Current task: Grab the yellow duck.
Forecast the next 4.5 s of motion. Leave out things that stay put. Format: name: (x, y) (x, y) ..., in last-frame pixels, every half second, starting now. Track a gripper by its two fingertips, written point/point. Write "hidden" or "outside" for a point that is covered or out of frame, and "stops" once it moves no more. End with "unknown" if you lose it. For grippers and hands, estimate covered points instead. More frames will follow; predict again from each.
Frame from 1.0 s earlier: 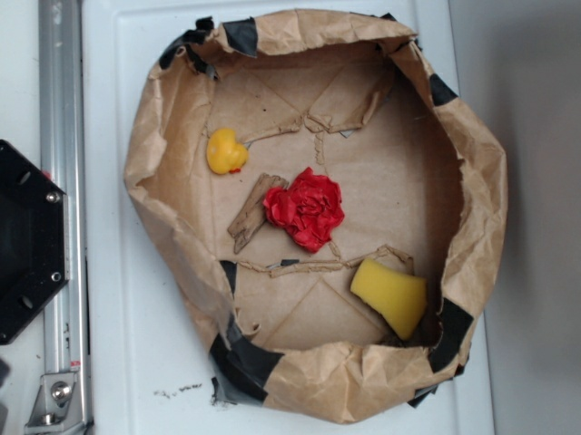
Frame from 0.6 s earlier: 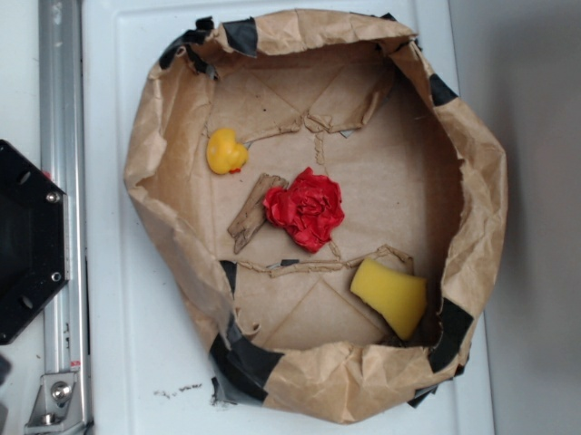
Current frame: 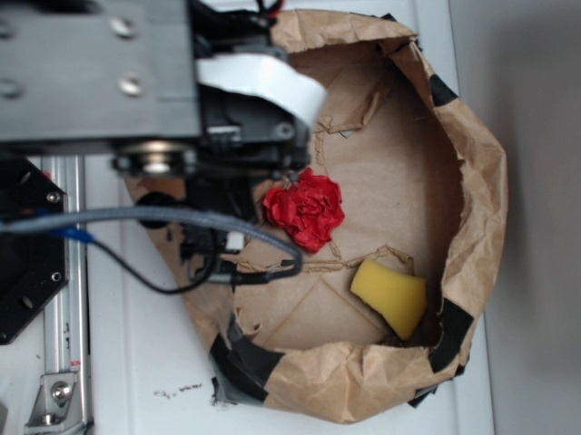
yellow rubber duck: hidden (226, 151) (226, 151) (226, 151) (226, 151) (226, 150) (221, 159) (202, 182) (180, 204) (185, 196)
black robot gripper: (222, 243)/(238, 113) (265, 218)/(283, 103) (271, 210)/(288, 99) (270, 195)/(287, 93) (248, 196)/(268, 94) (244, 191)/(262, 95) (234, 199)/(249, 116) (219, 221)/(229, 145) (210, 237)/(213, 165) (214, 231)/(219, 157)

